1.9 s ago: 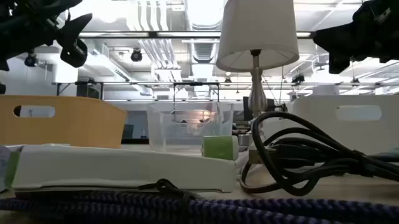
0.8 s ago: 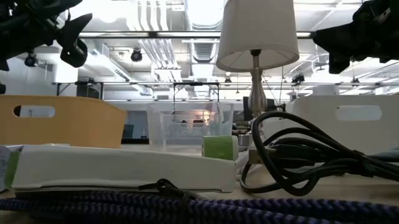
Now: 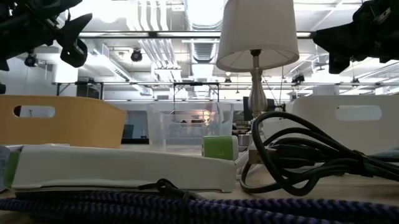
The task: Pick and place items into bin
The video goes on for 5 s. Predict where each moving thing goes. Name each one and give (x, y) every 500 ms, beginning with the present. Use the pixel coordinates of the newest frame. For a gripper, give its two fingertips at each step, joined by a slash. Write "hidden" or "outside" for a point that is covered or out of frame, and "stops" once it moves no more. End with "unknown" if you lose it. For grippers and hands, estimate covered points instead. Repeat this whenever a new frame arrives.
small green and white box: (220, 149) (220, 149) (220, 149) (220, 149) (220, 149) (220, 149) (220, 149) (220, 149) (218, 129) (204, 59) (182, 116)
robot's left gripper: (91, 15)/(82, 2) (91, 15)/(82, 4) outside outside outside outside (88, 2)/outside (90, 4)/outside (91, 5)/outside (93, 7)/outside (96, 11)/outside
robot's right gripper: (313, 36)/(311, 39) (317, 0)/(314, 7) outside (214, 9)/(214, 9) (251, 29)/(252, 50) (248, 113)/(235, 121) (218, 138)/(216, 134) (218, 169)/(215, 160) (222, 158)/(220, 155) (193, 66)/(198, 69) (174, 106)/(182, 108)

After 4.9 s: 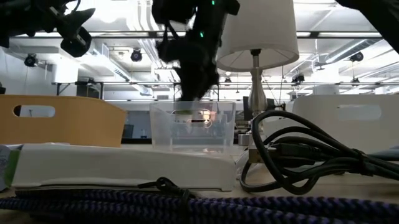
small green and white box: (185, 110) (173, 142) stops
small grey printed box: (6, 167) (6, 167) (6, 167) (6, 167) (6, 167) (6, 167) (5, 167) (21, 149) (113, 63) (192, 84) (192, 138)
robot's left gripper: (96, 11)/outside outside outside (35, 9)/outside outside (6, 104)/outside (21, 142)/outside outside (79, 40)/(17, 16) (190, 84)/(188, 82) (194, 110)/(191, 109)
robot's right gripper: (181, 109)/(187, 111) (196, 71)/(196, 74) (288, 29)/(262, 45) outside/(358, 34) outside outside outside outside outside outside outside

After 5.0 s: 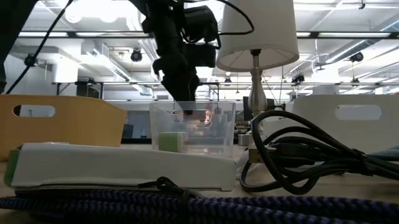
white plastic bin: (350, 128) (350, 128) (350, 128) (350, 128) (350, 128) (344, 127) (337, 127) (340, 127) stops
robot's left gripper: (194, 110)/(191, 109) (171, 84)/(161, 77) (141, 11)/outside outside (25, 0)/outside (61, 9)/outside (80, 17)/outside (88, 29)/(73, 6) (92, 34)/(79, 15) (83, 50)/(67, 34) (83, 50)/(67, 34)
robot's right gripper: outside outside outside/(386, 63) outside outside/(358, 113) (385, 166)/(347, 160) (354, 139)/(335, 144) (322, 143)/(312, 143) (382, 128)/(350, 127) (357, 160)/(338, 155) (351, 182)/(339, 176)

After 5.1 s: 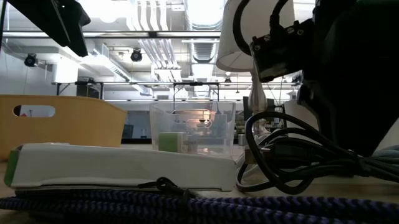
grey-blue cable bundle: (362, 161) (329, 105) (245, 52) (116, 38) (74, 70) hidden hidden hidden hidden hidden hidden
robot's left gripper: (83, 50)/(66, 34) (83, 50)/(66, 35) (84, 33)/(68, 11) (64, 28)/(54, 4) (55, 28)/(44, 2) (64, 25)/(56, 2) (65, 26)/(57, 2) (65, 34)/(55, 10) (72, 35)/(63, 11) (74, 31)/(66, 7) (74, 30)/(67, 6)
robot's right gripper: (353, 184)/(342, 178) (346, 180)/(345, 179) (214, 47)/(215, 50) (100, 41)/(102, 43) (63, 72)/(66, 74) (60, 77)/(77, 91) (132, 34)/(137, 46) (254, 67)/(220, 69) (282, 135)/(243, 130) (267, 160)/(236, 154) (263, 168)/(255, 166)

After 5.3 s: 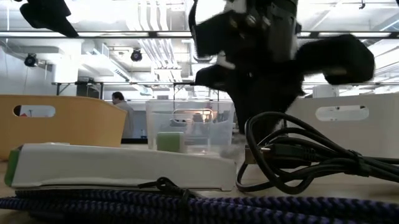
black cable bundle: (320, 156) (320, 156) (320, 156) (320, 156) (320, 156) (320, 156) (320, 156) (304, 141) (210, 83) (130, 43) (124, 12)
robot's left gripper: (74, 30)/(67, 6) (73, 24)/(65, 0) (67, 12)/outside (64, 15)/outside (56, 45)/(26, 20) (64, 36)/(32, 6) (63, 37)/(31, 6) (59, 44)/(27, 18) (55, 32)/(38, 5) (66, 24)/outside outside
robot's right gripper: (252, 147)/(250, 147) (116, 15)/(117, 17) (68, 64)/(70, 66) (85, 64)/(101, 76) (240, 36)/(223, 47) (384, 40)/(318, 72) (382, 177)/(325, 161) (342, 190)/(332, 185) (159, 46)/(160, 49) (114, 51)/(116, 53) (114, 7)/(115, 9)

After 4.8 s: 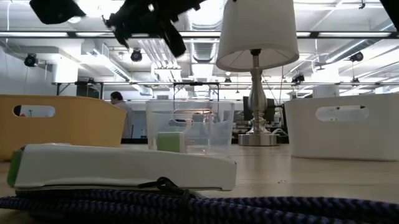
black cable bundle: (127, 24) (122, 1) hidden hidden (90, 37) (94, 60) (72, 92) (60, 100) stops
robot's left gripper: (84, 5)/outside outside (114, 5)/outside outside (111, 12)/(111, 11) (82, 52)/(82, 51) (61, 82)/(67, 77) (42, 50)/(55, 23) outside outside outside
robot's right gripper: (110, 28)/(112, 31) outside outside outside outside/(129, 6) outside/(182, 1) outside outside/(242, 5) (385, 26)/(316, 66) outside/(313, 146) outside

